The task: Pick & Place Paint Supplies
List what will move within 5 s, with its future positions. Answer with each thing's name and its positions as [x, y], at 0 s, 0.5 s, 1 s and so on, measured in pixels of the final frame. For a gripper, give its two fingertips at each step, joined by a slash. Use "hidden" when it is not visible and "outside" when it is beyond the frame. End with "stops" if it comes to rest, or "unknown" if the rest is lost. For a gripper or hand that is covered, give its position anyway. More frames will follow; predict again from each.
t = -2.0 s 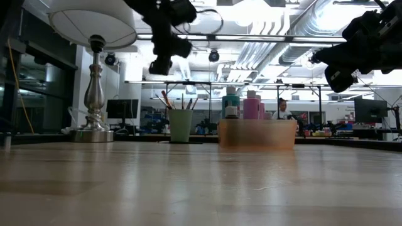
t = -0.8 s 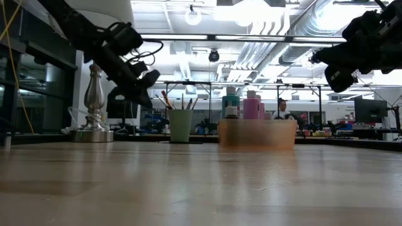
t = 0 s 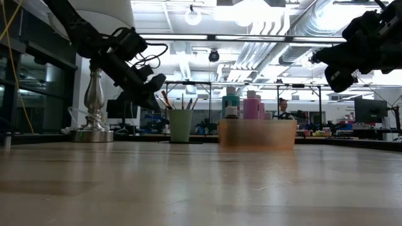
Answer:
robot's left gripper: [159, 110]/[159, 110] [161, 100]/[161, 100] [157, 105]/[157, 105] [151, 122]/[155, 121] [155, 133]/[158, 133] [153, 133]/[155, 134] [152, 137]/[154, 138] [155, 143]/[157, 144] stops

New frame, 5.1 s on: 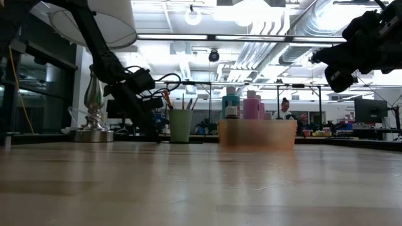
dark blue paintbrush: [180, 143] [180, 140] [178, 133] [176, 107] [181, 75] [171, 89] [174, 103] [176, 114] stops
robot's left gripper: [158, 145]/[158, 145] [155, 147]/[155, 147] [155, 136]/[155, 136] [152, 103]/[152, 103] [160, 66]/[160, 66] [156, 75]/[156, 75] [154, 86]/[154, 86] [162, 86]/[160, 87] [164, 79]/[163, 81] [161, 77]/[161, 77] [147, 101]/[147, 101]

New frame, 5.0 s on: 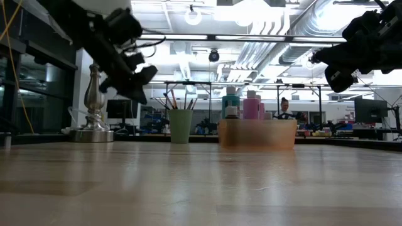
robot's left gripper: [147, 101]/[147, 101] [154, 114]/[154, 114] [159, 104]/[159, 104] [167, 99]/[167, 99] [172, 92]/[172, 92] [177, 64]/[177, 64] [174, 52]/[174, 52] [139, 45]/[139, 45] [116, 42]/[116, 42] [107, 59]/[107, 59] [107, 58]/[107, 58]

